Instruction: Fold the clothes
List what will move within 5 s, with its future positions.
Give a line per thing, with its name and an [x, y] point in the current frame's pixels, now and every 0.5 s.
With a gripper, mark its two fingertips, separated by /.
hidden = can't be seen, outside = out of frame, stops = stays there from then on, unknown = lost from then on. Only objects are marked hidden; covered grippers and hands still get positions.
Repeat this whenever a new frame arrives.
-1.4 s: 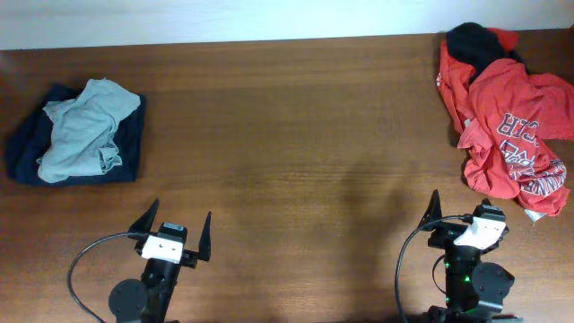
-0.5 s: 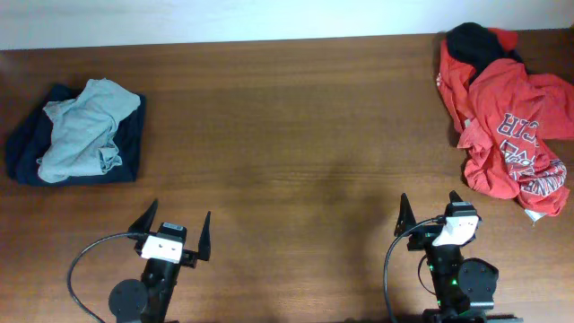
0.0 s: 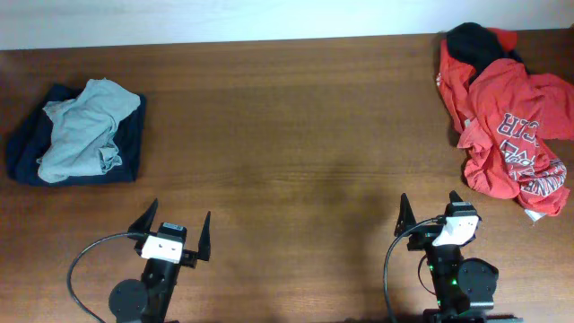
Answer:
robot's left gripper: [159, 202]/[207, 214] [159, 202]/[207, 214] [159, 202]/[207, 214] [159, 202]/[207, 214] [162, 202]/[210, 215] [182, 193]/[227, 217] [182, 125]/[222, 145] [206, 110]/[239, 122] [228, 86]/[270, 100] [257, 103]/[298, 117] [257, 112]/[297, 123]
robot's right gripper: [406, 194]/[452, 193] [406, 194]/[452, 193] [406, 194]/[452, 193] [406, 194]/[452, 193] [406, 193]/[452, 191] [403, 181]/[451, 171] [404, 108]/[452, 101] [402, 86]/[447, 85] [517, 73]/[554, 99] [534, 102]/[565, 134] [514, 140]/[537, 171]

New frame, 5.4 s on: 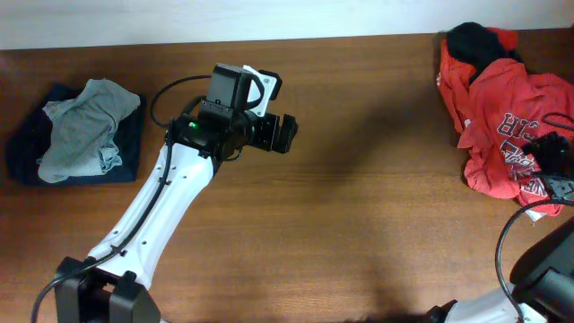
red printed T-shirt: [516, 133] [516, 133] [516, 133] [516, 132] [518, 123] [457, 103] [405, 86] [411, 85] [406, 77] [398, 70] [396, 68]
robot's left gripper: [255, 117]/[296, 128] [254, 119]/[295, 130] [254, 121]/[294, 132] [253, 123]/[294, 133] [250, 120]/[291, 130] [244, 106]/[287, 117] [231, 110]/[278, 130] [297, 115]/[331, 155] [325, 111]/[365, 145] [334, 108]/[377, 135] [355, 119]/[396, 145]
robot's right gripper: [532, 155]/[550, 189] [538, 170]/[551, 195] [534, 175]/[545, 195] [535, 181]/[535, 181] [560, 92]/[560, 92] outside outside outside outside outside outside

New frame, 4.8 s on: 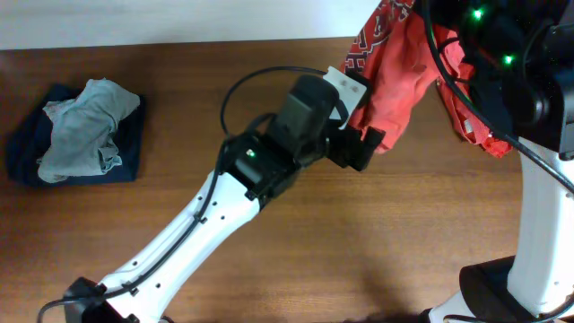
red printed T-shirt: [396, 68] [395, 67] [393, 65] [392, 64] [391, 64] [394, 66] [387, 66] [376, 72] [373, 71] [371, 71] [373, 84]
robot's left gripper: [343, 112]/[384, 136] [363, 118]/[404, 146] [374, 113]/[412, 139] [322, 83]/[363, 97] [331, 89]/[354, 97] [342, 94]/[364, 103] [367, 113]/[389, 127] [378, 116]/[398, 129] [365, 105]/[386, 116] [359, 94]/[373, 99] [352, 85]/[352, 85]

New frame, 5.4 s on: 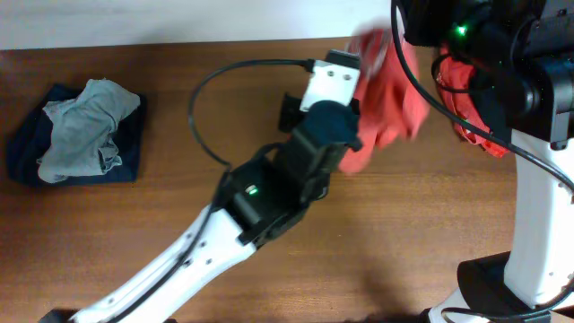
red printed T-shirt: [378, 100] [362, 134] [352, 154] [352, 154] [352, 154] [352, 154] [354, 146] [347, 134] [310, 168] [301, 249] [294, 231]
robot's left gripper: [325, 76]/[325, 76] [303, 94]/[306, 95] [227, 90]/[258, 92] [225, 94]/[254, 96] [229, 97]/[257, 99] [230, 98]/[257, 99] [224, 91]/[252, 92] [172, 77]/[199, 72] [152, 78]/[174, 72] [169, 73]/[190, 70] [186, 80]/[206, 79]
robot's right gripper: outside [404, 42]/[412, 43] [391, 92]/[416, 100] [410, 145]/[430, 157] [407, 170]/[425, 181] [417, 175]/[417, 175] [419, 119]/[420, 119] [362, 51]/[362, 51] [282, 122]/[282, 121] [336, 218]/[336, 218] [288, 130]/[288, 130]

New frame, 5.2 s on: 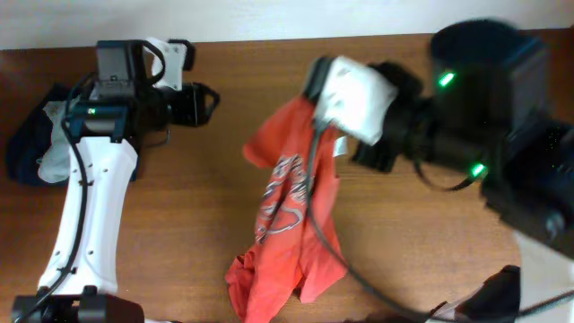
red printed T-shirt: [291, 213] [316, 193] [318, 183] [319, 187] [321, 187] [331, 182] [338, 174] [328, 172] [332, 171] stops
robot's left gripper: [201, 98]/[220, 100] [219, 126]/[236, 129] [256, 167]/[273, 177] [305, 174]/[315, 197] [307, 169]/[307, 169] [230, 101]/[230, 101] [229, 92]/[229, 92] [211, 96]/[211, 96] [223, 100]/[224, 100] [206, 116]/[240, 119] [185, 125]/[226, 125]
robot's right gripper: [321, 97]/[321, 96] [360, 64]/[360, 64] [373, 53]/[373, 52] [373, 55]/[374, 55] [374, 56]/[374, 55] [409, 43]/[410, 43] [419, 40]/[419, 40] [382, 12]/[382, 12] [404, 26]/[446, 32] [407, 61]/[452, 67] [436, 74]/[489, 87]

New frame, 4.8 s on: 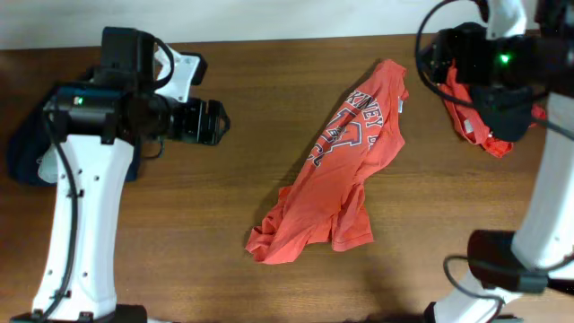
red printed T-shirt: [335, 170] [335, 170] [335, 170] [335, 170] [335, 170] [335, 170] [335, 170] [335, 170] [335, 170] [333, 162] [346, 156]
robot's left gripper: [191, 121]/[231, 125] [193, 152]/[232, 147] [210, 149]/[253, 147] [207, 145]/[250, 144] [210, 152]/[252, 150] [211, 147]/[253, 145] [211, 147]/[253, 145] [211, 145]/[253, 143] [211, 146]/[253, 144] [211, 148]/[252, 146] [217, 152]/[257, 152]
robot's right gripper: [420, 60]/[469, 66] [424, 121]/[473, 136] [396, 171]/[437, 186] [385, 189]/[423, 204] [379, 205]/[415, 221] [356, 222]/[385, 229] [362, 226]/[378, 229] [362, 233]/[369, 234] [368, 231]/[369, 231] [395, 105]/[395, 105] [464, 85]/[464, 85]

